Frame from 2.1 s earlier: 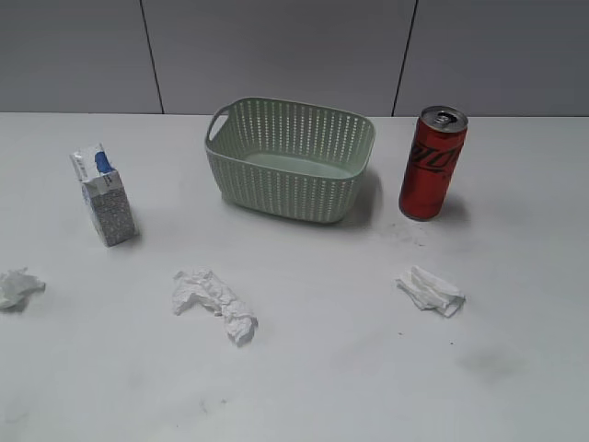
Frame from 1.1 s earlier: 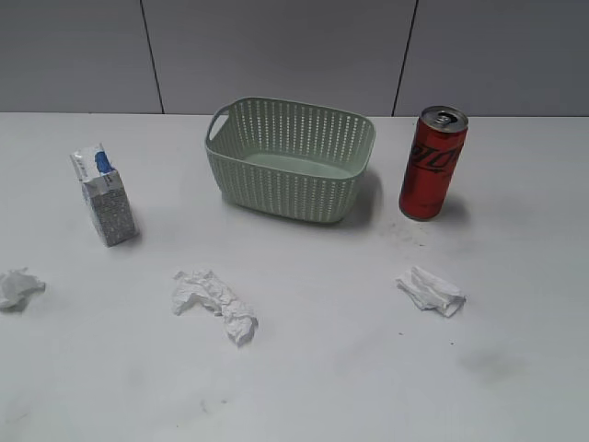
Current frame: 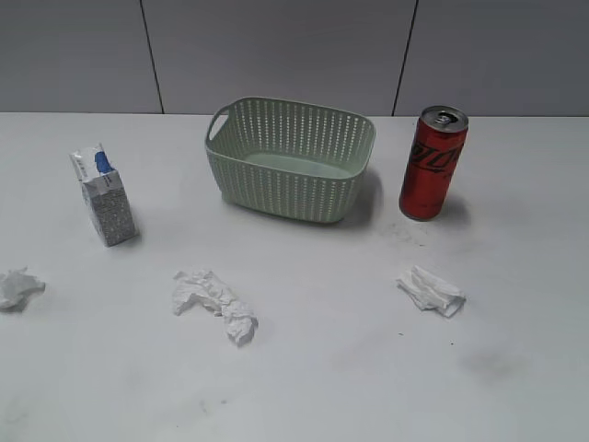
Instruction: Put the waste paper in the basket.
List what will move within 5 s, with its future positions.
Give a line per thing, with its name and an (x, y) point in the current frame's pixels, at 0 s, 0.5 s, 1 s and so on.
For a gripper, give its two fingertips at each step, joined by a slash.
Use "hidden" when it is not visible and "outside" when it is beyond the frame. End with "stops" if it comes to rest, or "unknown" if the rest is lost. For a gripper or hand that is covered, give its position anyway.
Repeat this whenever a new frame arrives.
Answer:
small crumpled white tissue: (18, 288) (18, 288) (18, 288) (18, 288) (18, 288) hidden (16, 243) (13, 46) hidden (269, 2) (288, 99)
robot's left gripper: outside outside outside outside/(6, 283) outside/(14, 294) outside/(9, 303) outside outside outside outside (263, 50)/(287, 55)

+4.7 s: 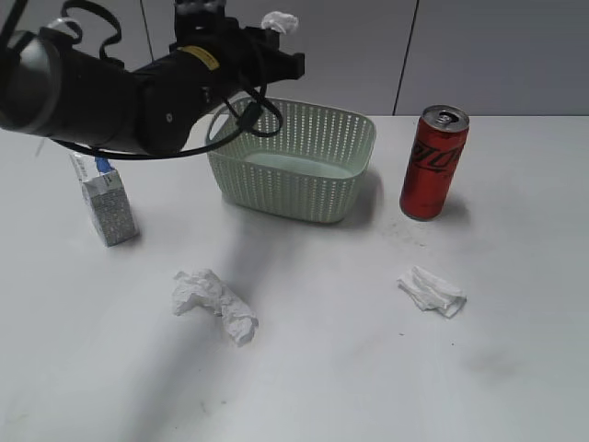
small crumpled white tissue: (280, 23) (295, 153) (307, 163) stops
folded white tissue: (431, 291) (431, 291) (431, 291) (431, 291) (431, 291) (431, 291) (431, 291) (431, 291) (428, 295) (418, 266) (385, 124)
robot's left gripper: (271, 38)/(274, 38) (249, 44)/(301, 55) (219, 5)/(270, 15) (53, 28)/(111, 38) outside outside stops
robot's right gripper: outside outside outside outside outside (574, 210)/outside (433, 270)/(478, 250) (405, 289)/(445, 268) (410, 298)/(435, 285) (423, 295)/(423, 295) (339, 67)/(339, 67)

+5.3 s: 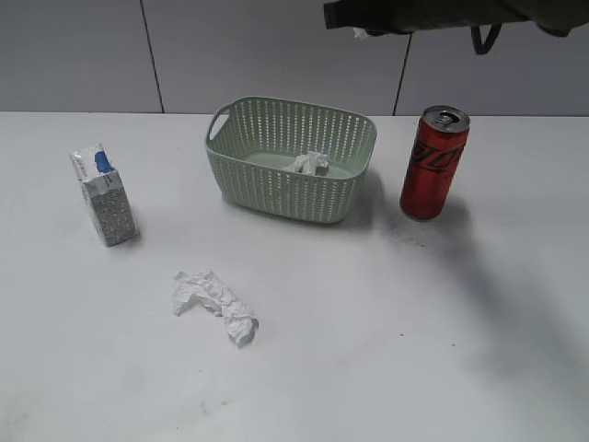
folded white tissue: (363, 29) (322, 148) (312, 167) stops
robot's left gripper: outside outside outside outside outside outside (95, 201)/(139, 233) (175, 243)/(206, 280) (196, 263)/(224, 300) (200, 276)/(227, 312) (215, 288)/(218, 293)
robot's right gripper: (348, 11)/(348, 11) (300, 126)/(323, 115) (264, 98)/(299, 79) (317, 99)/(352, 81) (472, 88)/(514, 79) outside outside outside stops

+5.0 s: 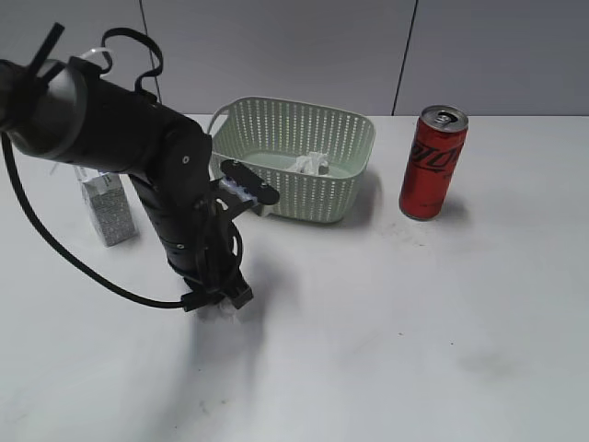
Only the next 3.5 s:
long crumpled white tissue: (220, 303) (254, 190) (308, 74) (312, 96) (295, 150) (290, 167) stops
robot's left gripper: (215, 289)/(219, 294) (232, 185)/(235, 189) (307, 33)/(311, 37) (271, 74)/(308, 109) (223, 47)/(264, 81) (52, 11)/(106, 31) outside outside

